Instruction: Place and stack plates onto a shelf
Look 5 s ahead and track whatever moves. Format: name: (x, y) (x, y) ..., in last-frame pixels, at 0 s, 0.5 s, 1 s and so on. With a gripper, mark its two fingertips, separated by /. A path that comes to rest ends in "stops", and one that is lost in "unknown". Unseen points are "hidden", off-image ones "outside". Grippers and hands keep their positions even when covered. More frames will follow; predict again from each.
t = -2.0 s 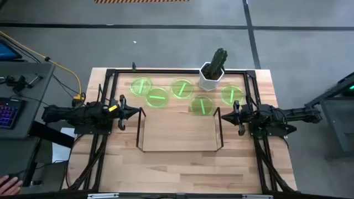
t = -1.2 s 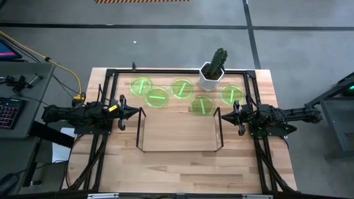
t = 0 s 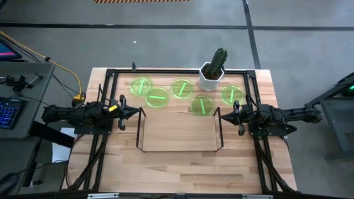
robot's right gripper: (221, 118)/(221, 118) (221, 118)/(221, 118) (221, 118)/(221, 118) (233, 98)/(233, 98) (238, 80)/(238, 80) (233, 95)/(238, 97) (235, 101)/(240, 104) (238, 103)/(242, 107) (236, 103)/(239, 107) (238, 103)/(239, 105) (241, 95)/(241, 95)

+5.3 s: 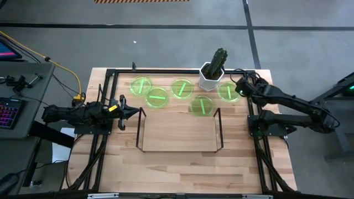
robot's right gripper: (248, 87)/(248, 87) (233, 96)/(234, 96) (239, 97)/(243, 101) (238, 95)/(241, 100) (239, 97)/(239, 97) (239, 97)/(239, 97) (249, 90)/(249, 90) (241, 95)/(242, 95) (239, 99)/(242, 103) (238, 98)/(239, 102) (239, 100)/(239, 100)

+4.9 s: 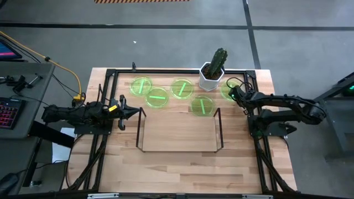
robot's right gripper: (239, 100)/(239, 101) (241, 96)/(241, 96) (247, 87)/(247, 87) (232, 92)/(232, 92) (224, 101)/(228, 101) (228, 106)/(232, 104) (226, 106)/(230, 103) (224, 107)/(228, 104) (222, 102)/(226, 98) (222, 100)/(225, 96) (225, 99)/(227, 96)

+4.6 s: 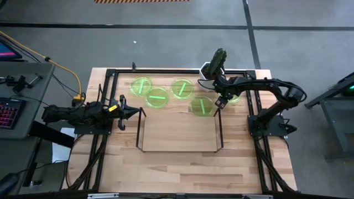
translucent green plate: (231, 93) (233, 91) (233, 91) (234, 95) (234, 96) (234, 97) (233, 97) (234, 96) (234, 94) (232, 92) (223, 89)
robot's right gripper: (223, 100)/(226, 96) (228, 97)/(228, 96) (229, 95)/(229, 95) (229, 98)/(229, 98) (224, 96)/(225, 95) (222, 96)/(228, 94) (221, 98)/(226, 96) (223, 99)/(228, 97) (228, 99)/(228, 99) (228, 93)/(228, 93) (227, 87)/(227, 87)

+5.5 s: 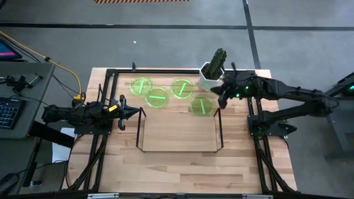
translucent green plate: (213, 86) (194, 113) (196, 121) (197, 125) (198, 127) (198, 129) (198, 131) stops
robot's left gripper: (140, 110)/(140, 110) (140, 110)/(140, 110) (140, 110)/(140, 110) (140, 110)/(140, 110) (140, 110)/(140, 110) (140, 110)/(140, 110) (140, 110)/(140, 110) (140, 110)/(140, 110) (140, 110)/(140, 110) (136, 106)/(136, 106) (132, 81)/(133, 81)
robot's right gripper: (210, 90)/(210, 90) (190, 122)/(190, 122) (195, 136)/(195, 136) (195, 131)/(195, 131) (194, 122)/(194, 122) (193, 127)/(193, 127) (199, 136)/(199, 136) (203, 142)/(203, 142) (199, 133)/(199, 133) (202, 106)/(202, 106) (203, 99)/(203, 99)

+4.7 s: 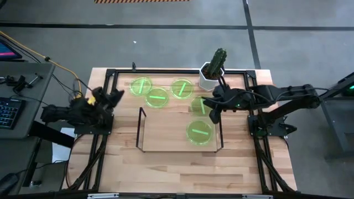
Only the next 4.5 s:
robot's left gripper: (124, 91)/(124, 91) (134, 80)/(136, 81) (139, 88)/(142, 90) (142, 94)/(145, 96) (142, 94)/(143, 97) (138, 97)/(138, 102) (140, 94)/(141, 99) (141, 91)/(142, 96) (141, 90)/(141, 95) (142, 89)/(142, 91)

